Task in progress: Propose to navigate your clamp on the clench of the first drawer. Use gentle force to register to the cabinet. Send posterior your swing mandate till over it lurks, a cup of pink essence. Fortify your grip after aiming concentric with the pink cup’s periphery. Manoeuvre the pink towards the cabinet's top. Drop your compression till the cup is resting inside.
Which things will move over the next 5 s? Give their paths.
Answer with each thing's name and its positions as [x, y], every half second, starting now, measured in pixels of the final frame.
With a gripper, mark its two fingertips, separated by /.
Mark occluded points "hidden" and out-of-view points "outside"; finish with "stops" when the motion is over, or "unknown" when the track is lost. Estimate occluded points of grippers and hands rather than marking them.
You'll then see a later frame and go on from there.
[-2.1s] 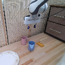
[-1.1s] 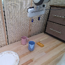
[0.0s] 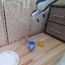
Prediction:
gripper: [43, 17]/[38, 21] [45, 15]/[40, 19] [48, 13]/[43, 18] [49, 11]/[45, 17] [51, 12]/[48, 18] [52, 14]/[49, 20] [56, 12]/[53, 19] [58, 14]/[55, 20] [62, 15]/[59, 21] [64, 14]/[61, 20] [63, 16]/[62, 19]

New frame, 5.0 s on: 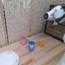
brown fabric drawer with metal handle: [57, 16] [56, 17] [55, 18] stops
gripper: [63, 16]/[62, 19] [60, 17]/[60, 17] [56, 19]/[55, 20] [55, 19]/[54, 22] [51, 16]/[50, 22] [49, 14]/[48, 21] [49, 17]/[47, 23] [49, 20]/[47, 27] [49, 24]/[47, 30] [49, 26]/[45, 32] [47, 28]/[43, 32]

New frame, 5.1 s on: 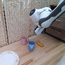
gripper: [47, 28]/[43, 33] [44, 29]/[40, 33] [40, 27]/[36, 31] [37, 29]/[32, 33] [35, 31]/[30, 34] [32, 31]/[26, 32] [28, 31]/[23, 33] [29, 33]/[24, 35] [29, 36]/[24, 38] [29, 38]/[25, 40] [27, 39]/[25, 40]

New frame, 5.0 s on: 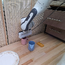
pink mug: [24, 40] [25, 38] [26, 34] [29, 26] [31, 18] [35, 10] [40, 3] hidden hidden [56, 0] [56, 2]
gripper: [27, 39]/[25, 40] [26, 39]/[26, 39] [29, 33]/[28, 33] [31, 25]/[31, 25] [34, 17]/[34, 17] [37, 9]/[36, 9] outside outside outside outside outside

